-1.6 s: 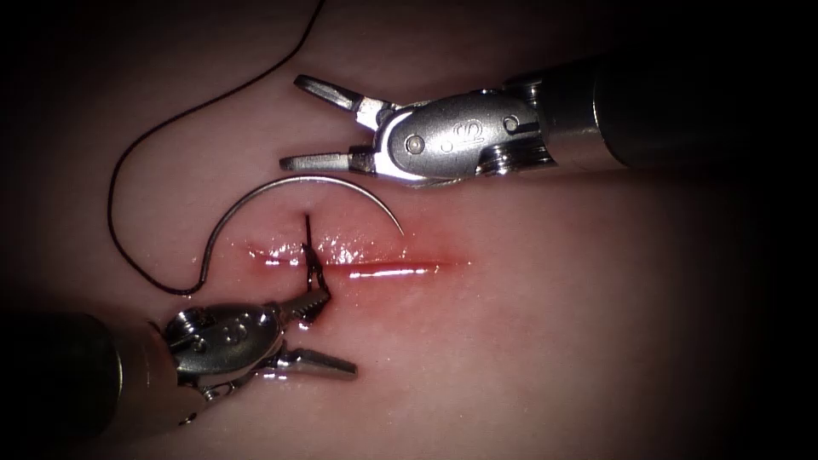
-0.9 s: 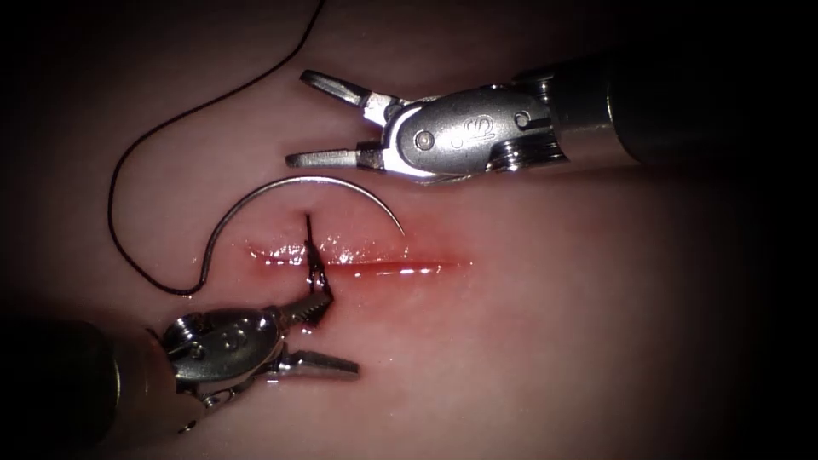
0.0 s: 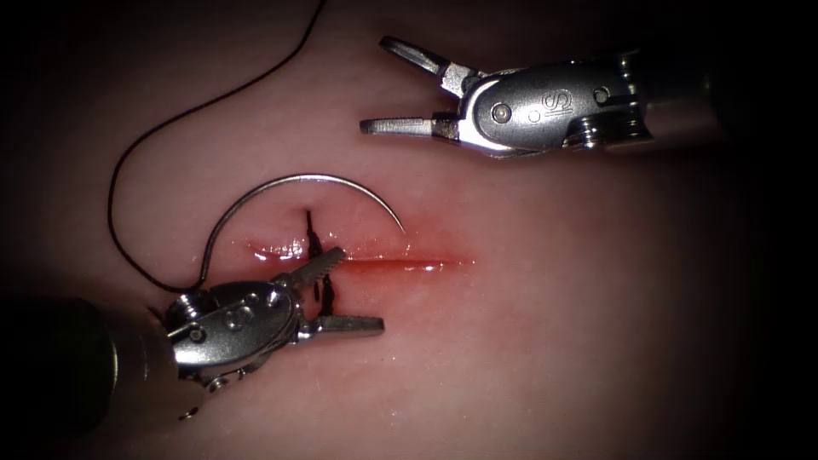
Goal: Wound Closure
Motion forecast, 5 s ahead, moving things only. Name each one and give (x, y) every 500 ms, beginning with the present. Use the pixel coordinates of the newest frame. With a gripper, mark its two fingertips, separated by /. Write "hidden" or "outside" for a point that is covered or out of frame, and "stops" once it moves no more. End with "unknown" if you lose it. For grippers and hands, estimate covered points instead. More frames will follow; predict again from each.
curved suture needle: (294, 211) (294, 211) (294, 211) (294, 211) (295, 212) (316, 223) (344, 244) (324, 258) (281, 261) (260, 259) (239, 257)
black suture thread: (189, 147) (189, 147) (189, 147) (189, 147) (190, 147) (214, 149) (255, 164) (256, 174) (231, 176) (213, 171) (194, 167)
left gripper: (343, 253)/(383, 326) (350, 195)/(384, 278) (355, 146)/(380, 233) (352, 139)/(366, 210) (372, 170)/(381, 221) (383, 189)/(387, 219) (390, 209)/(392, 221) (379, 225)/(378, 239) (361, 243)/(357, 259) (357, 257)/(351, 273) (353, 271)/(345, 286)
right gripper: (381, 41)/(360, 126) (407, 32)/(385, 117) (428, 24)/(405, 110) (425, 23)/(402, 109) (424, 23)/(401, 109) (424, 23)/(401, 109) (424, 24)/(401, 109) (419, 24)/(394, 109) (410, 28)/(383, 112) (393, 54)/(369, 130) (377, 80)/(355, 148)

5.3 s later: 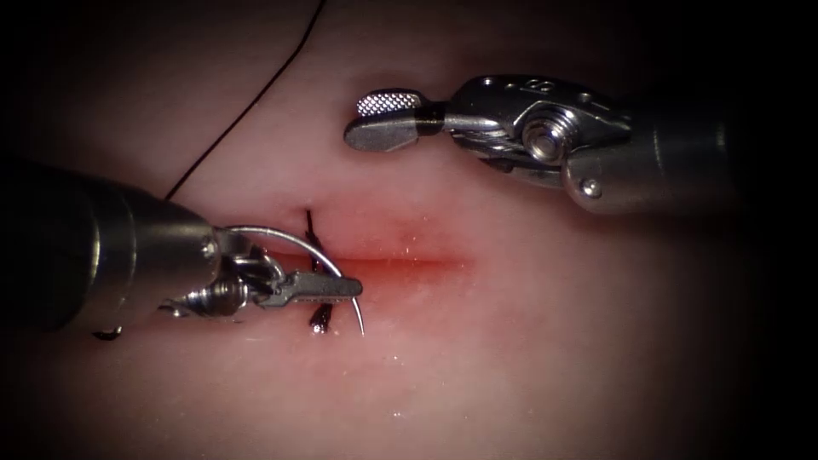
curved suture needle: (244, 262) (261, 262) (271, 265) (273, 267) (275, 265) (277, 255) (290, 244) (305, 221) (317, 183) (327, 142) (338, 101)
black suture thread: (198, 170) (200, 173) (202, 177) (204, 179) (204, 179) (199, 174) (204, 167) (205, 161) (214, 135) (226, 104) (238, 73)
left gripper: (358, 285)/(362, 289) (373, 290)/(377, 293) (384, 297)/(388, 301) (389, 300)/(393, 304) (393, 299)/(397, 303) (398, 293)/(402, 296) (406, 277)/(410, 281) (390, 272)/(400, 273) (369, 248)/(382, 265) (348, 218)/(362, 257) (326, 189)/(343, 248)
right gripper: (358, 105)/(346, 137) (352, 129)/(342, 179) (341, 152)/(333, 211) (329, 172)/(325, 233) (321, 193)/(319, 250) (317, 220)/(315, 254) (321, 213)/(316, 243) (337, 186)/(333, 217) (354, 155)/(351, 183) (370, 124)/(369, 147) (387, 93)/(386, 112)

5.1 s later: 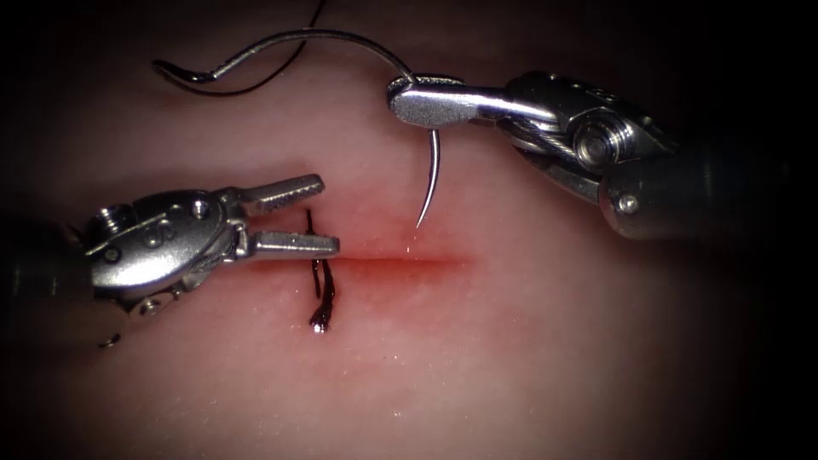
curved suture needle: (340, 93) (340, 104) (332, 120) (321, 130) (312, 134) (299, 137) (286, 140) (297, 138) (313, 134) (309, 138) (311, 166)
black suture thread: (240, 66) (235, 51) (225, 52) (214, 59) (204, 64) (190, 66) (175, 67) (190, 54) (212, 36) (239, 29) (253, 47)
left gripper: (322, 183)/(339, 247) (335, 164)/(336, 249) (354, 160)/(343, 257) (370, 170)/(358, 257) (382, 184)/(372, 252) (388, 197)/(380, 240) (394, 211)/(388, 229) (381, 213)/(377, 224) (363, 213)/(362, 221) (354, 222)/(355, 226) (350, 240)/(351, 244)
right gripper: (390, 87)/(390, 105) (379, 100)/(384, 118) (361, 116)/(370, 135) (346, 126)/(356, 146) (336, 130)/(348, 151) (329, 130)/(340, 150) (322, 129)/(333, 150) (336, 103)/(351, 142) (355, 70)/(376, 132) (376, 100)/(381, 165) (386, 96)/(377, 169)

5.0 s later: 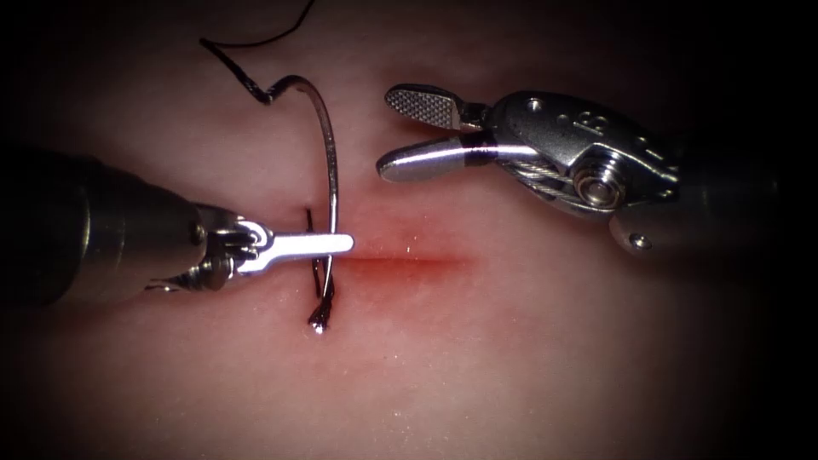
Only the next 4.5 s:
curved suture needle: (311, 166) (320, 174) (328, 179) (337, 184) (339, 189) (337, 201) (362, 189) (381, 191) (397, 198) (412, 207)
black suture thread: (253, 47) (253, 49) (261, 53) (268, 57) (268, 57) (266, 65) (284, 60) (302, 59) (318, 72) (333, 89)
left gripper: (350, 240)/(351, 244) (353, 249)/(354, 253) (360, 257)/(362, 261) (368, 264)/(369, 268) (369, 266)/(371, 270) (371, 273)/(372, 277) (359, 276)/(363, 280) (354, 265)/(363, 304) (343, 286)/(356, 339) (331, 314)/(348, 376)
right gripper: (386, 96)/(377, 169) (350, 105)/(345, 183) (334, 101)/(326, 180) (317, 97)/(307, 178) (304, 111)/(297, 149) (300, 126)/(295, 157) (325, 118)/(318, 144) (346, 120)/(340, 145) (359, 126)/(355, 153) (371, 134)/(369, 162)

